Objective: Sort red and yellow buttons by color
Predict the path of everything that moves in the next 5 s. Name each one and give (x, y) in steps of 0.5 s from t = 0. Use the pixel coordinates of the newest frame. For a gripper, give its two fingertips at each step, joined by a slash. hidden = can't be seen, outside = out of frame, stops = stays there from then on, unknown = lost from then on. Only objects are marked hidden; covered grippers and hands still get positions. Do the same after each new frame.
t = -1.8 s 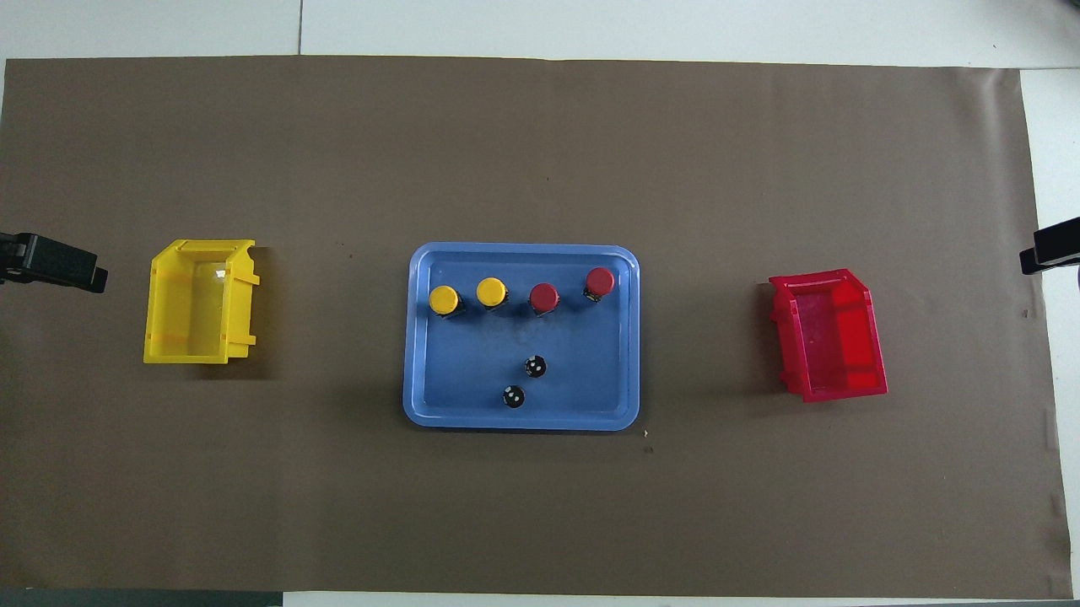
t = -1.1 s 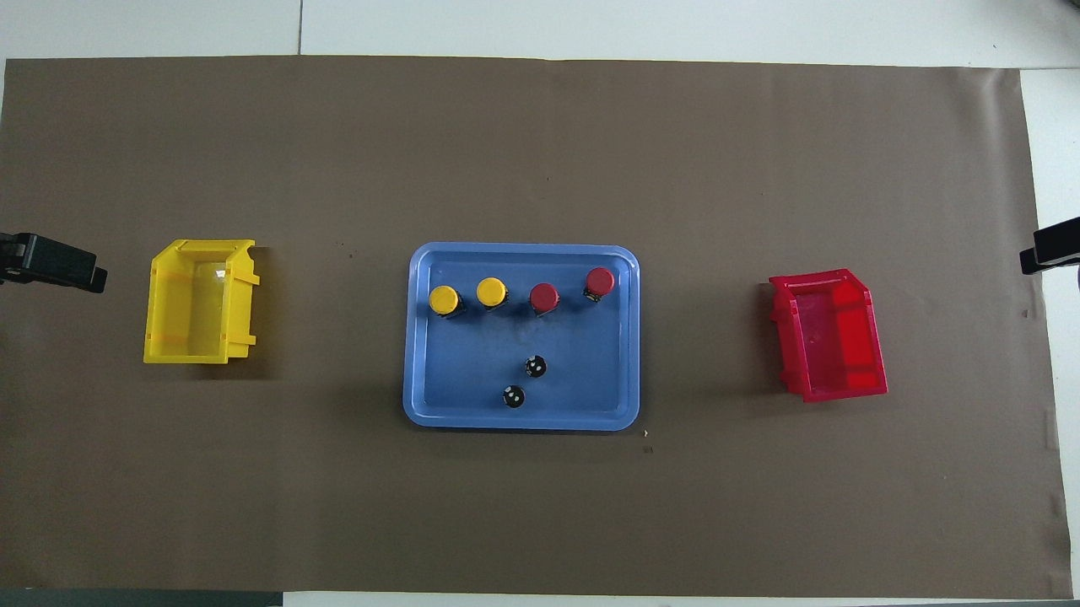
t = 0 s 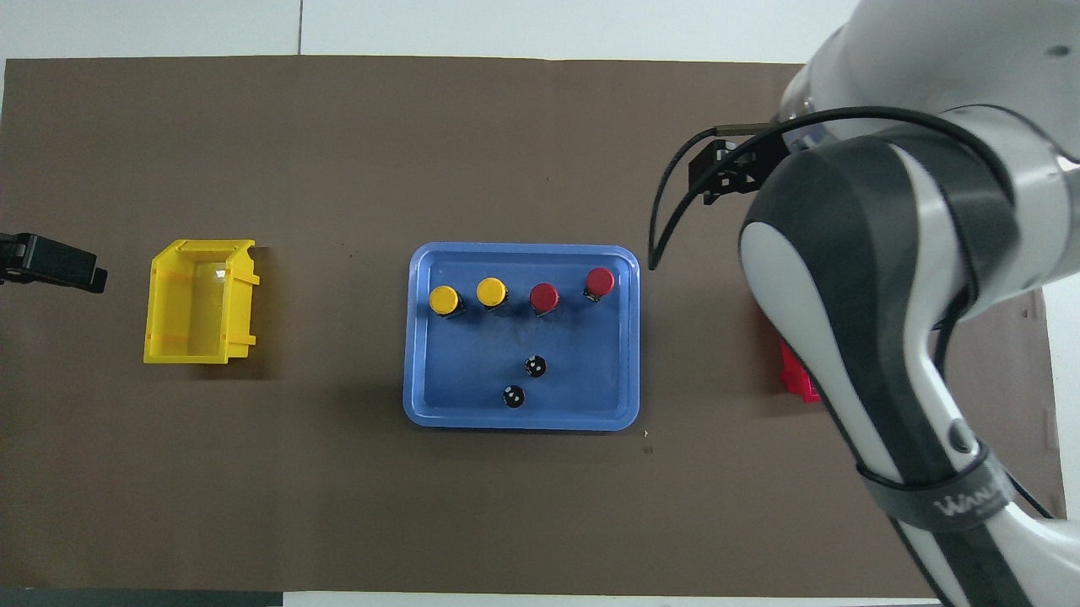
red push button: (599, 283) (599, 283) hidden hidden hidden (634, 263) (745, 290) (842, 332) (845, 353) (836, 358) (831, 361)
robot's left gripper: (91, 279)/outside (91, 279)/outside (91, 279)/outside (91, 280)/outside (94, 283)/(1, 277) (94, 284)/(0, 278) (176, 250)/(95, 258) (378, 264)/(323, 275) (445, 270)/(397, 281) (458, 288)/(411, 297) (460, 290)/(414, 300)
robot's right gripper: (800, 192)/(711, 192) (641, 239)/(570, 238) (634, 274)/(573, 274) (620, 279)/(563, 281) (615, 280)/(571, 281) (636, 261)/(609, 260) (756, 251)/(724, 254) (862, 326)/(832, 332) (874, 328)/(846, 335) (850, 340)/(823, 347) (843, 346)/(814, 354)

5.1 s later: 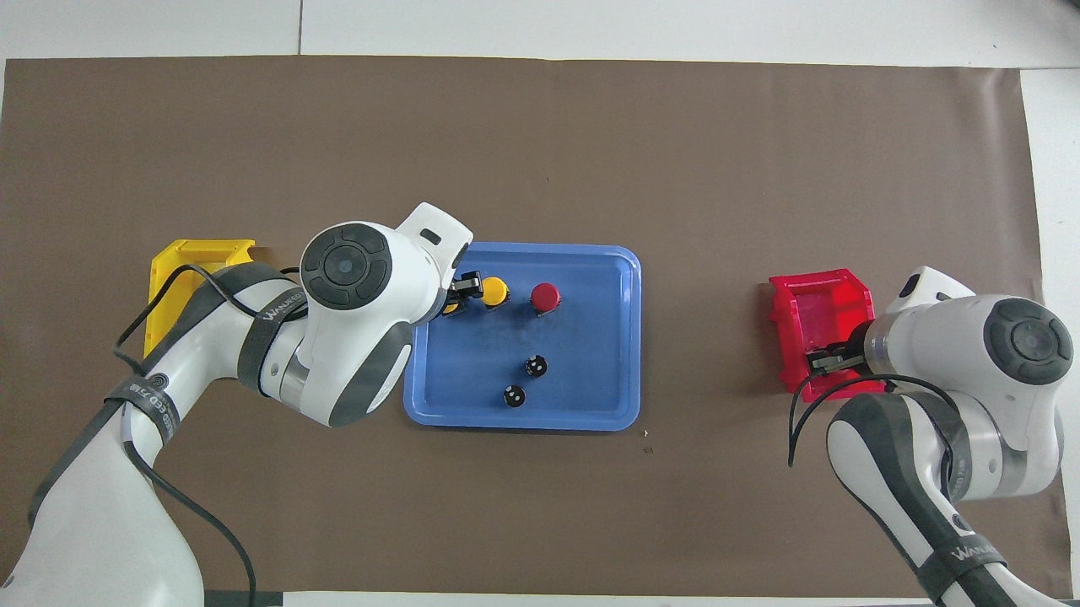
red push button: (543, 298) (543, 298) (543, 298) (543, 298) (543, 298) hidden hidden hidden hidden (726, 241) (822, 261)
yellow push button: (445, 300) (445, 300) (360, 286) (240, 280) (164, 296) (176, 315) (192, 323) (194, 325) (194, 325) hidden hidden
robot's left gripper: (461, 290)/(416, 299) (453, 291)/(427, 297) (415, 277)/(386, 284) (230, 266)/(198, 269) (143, 291)/(112, 290) (170, 310)/(141, 309) (194, 318)/(166, 317) (201, 317)/(158, 316) (173, 302)/(120, 300) (306, 279)/(232, 284) (448, 273)/(381, 279)
robot's right gripper: (845, 346)/(813, 354) (860, 332)/(822, 342) (835, 282)/(788, 289) (629, 248)/(567, 246) (579, 267)/(519, 267) (573, 283)/(519, 284) (570, 298)/(518, 300) (562, 290)/(524, 292) (558, 289)/(531, 290) (693, 232)/(662, 235) (875, 240)/(847, 246)

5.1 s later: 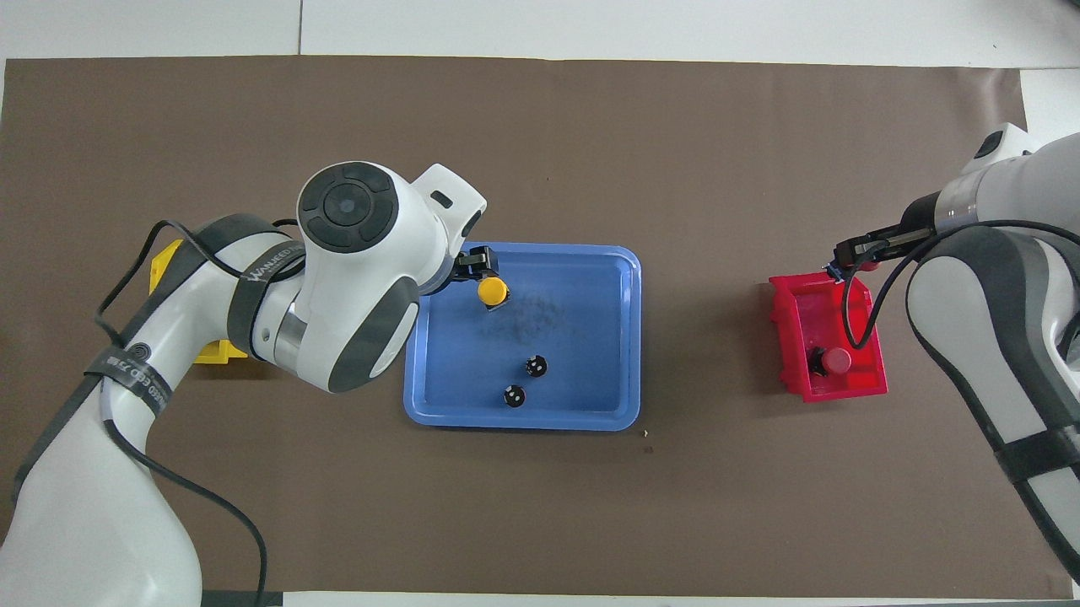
red push button: (850, 266) (835, 289) (827, 300) (818, 309) stops
yellow push button: (493, 293) (493, 293) hidden hidden (302, 255) (170, 258) (166, 264) (187, 268) (197, 268) stops
robot's left gripper: (472, 270)/(409, 278) (515, 262)/(456, 274) (519, 280)/(465, 291) (506, 286)/(480, 293) (371, 252)/(340, 260) (162, 253)/(131, 252) (169, 264)/(141, 261) (189, 269)/(162, 266) (202, 267)/(175, 264) stops
robot's right gripper: (868, 248)/(840, 254) (854, 273)/(829, 279) (846, 285)/(821, 291) (840, 296)/(815, 301) (834, 301)/(808, 307) (846, 295)/(806, 305) (872, 281)/(822, 293) (989, 281)/(910, 293) (1078, 272)/(988, 277) stops

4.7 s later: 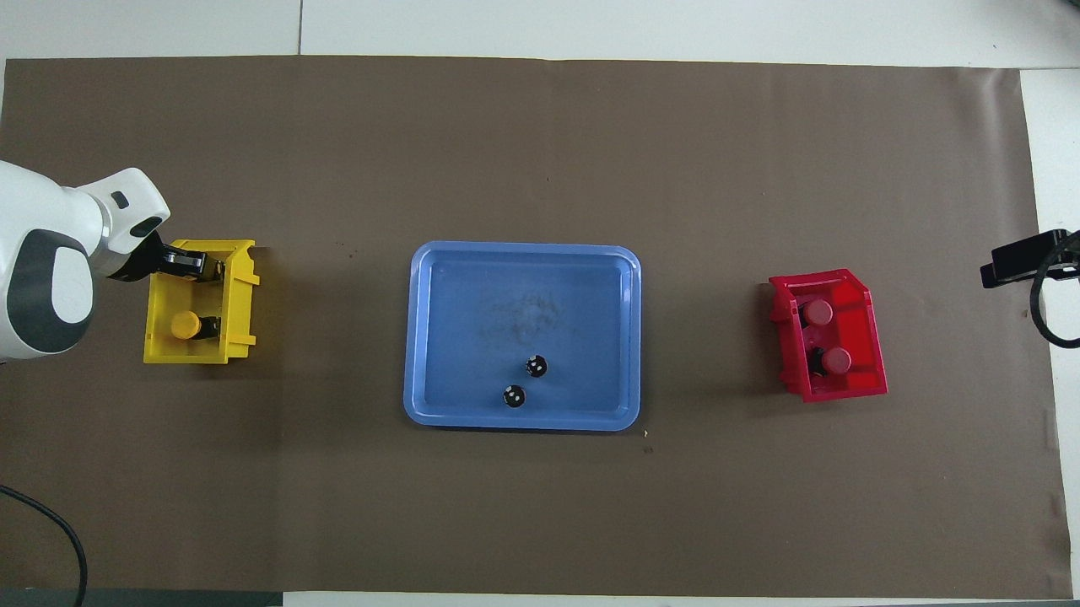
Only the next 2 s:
robot's left gripper: (207, 269)/(180, 266) (208, 269)/(178, 266) (210, 269)/(174, 265) (198, 263)/(160, 259) (98, 251)/(17, 239)

